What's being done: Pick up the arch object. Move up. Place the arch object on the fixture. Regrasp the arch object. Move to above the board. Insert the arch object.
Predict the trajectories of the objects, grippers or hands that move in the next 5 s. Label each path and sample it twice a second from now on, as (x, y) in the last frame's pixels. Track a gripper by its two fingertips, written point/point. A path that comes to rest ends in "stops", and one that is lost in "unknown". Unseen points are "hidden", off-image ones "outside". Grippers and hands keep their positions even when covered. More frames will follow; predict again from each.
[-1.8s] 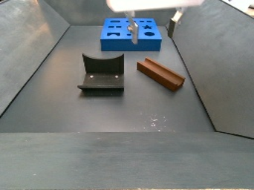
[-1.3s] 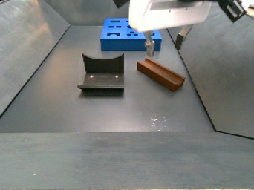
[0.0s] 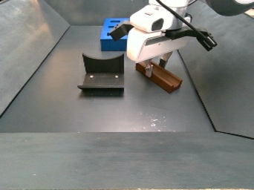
brown arch block: (159, 75) (159, 75) (158, 74) (158, 70) (160, 59) (162, 44) (161, 33) (156, 28) (139, 31) (122, 32) (107, 25)
gripper: (149, 75)/(160, 70) (150, 74)/(158, 70) (150, 73)/(158, 70) (150, 70)/(158, 67) (151, 58)/(160, 54) (152, 42)/(162, 39) (156, 22)/(166, 20) (145, 25)/(157, 25) (129, 28)/(143, 29) (115, 30)/(128, 31) (99, 20)/(114, 22)

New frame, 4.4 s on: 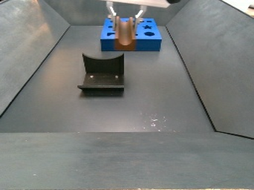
brown arch block: (125, 34) (108, 26) (101, 23) (102, 22) (104, 33) (104, 51) (103, 59) stops
gripper: (117, 30)/(131, 31) (101, 21)/(116, 23) (93, 19)/(109, 20) (94, 17)/(110, 17) (96, 24)/(111, 24) (97, 48)/(110, 48) (96, 58)/(108, 57) (87, 55)/(115, 55) (82, 37)/(114, 37) (79, 18)/(113, 18) outside

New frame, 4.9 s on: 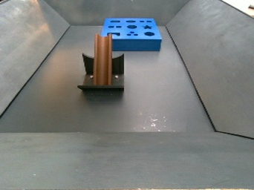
brown arch block: (103, 60) (103, 60) (103, 60) (103, 60) (103, 60) (103, 60) (103, 60) (103, 60) (103, 60) (106, 56) (111, 36)
gripper: outside outside outside outside outside outside outside (87, 20)/(118, 17) (89, 40)/(118, 38) (98, 45)/(111, 44) (102, 24)/(116, 21)

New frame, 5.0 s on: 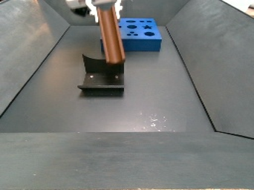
brown arch block: (111, 36) (115, 14) hidden hidden hidden hidden hidden hidden hidden hidden hidden
gripper: (102, 24)/(116, 21) outside outside outside outside outside outside outside outside outside outside

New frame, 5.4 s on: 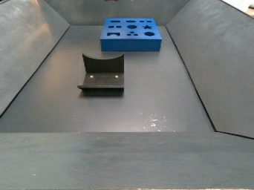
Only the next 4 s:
brown arch block: hidden (108, 0) (109, 2) (110, 3) (109, 6) (110, 10) (111, 14) (111, 17) (112, 21)
gripper: outside outside outside outside outside outside (104, 1)/(114, 0) (104, 7)/(115, 6) (105, 12)/(115, 11)

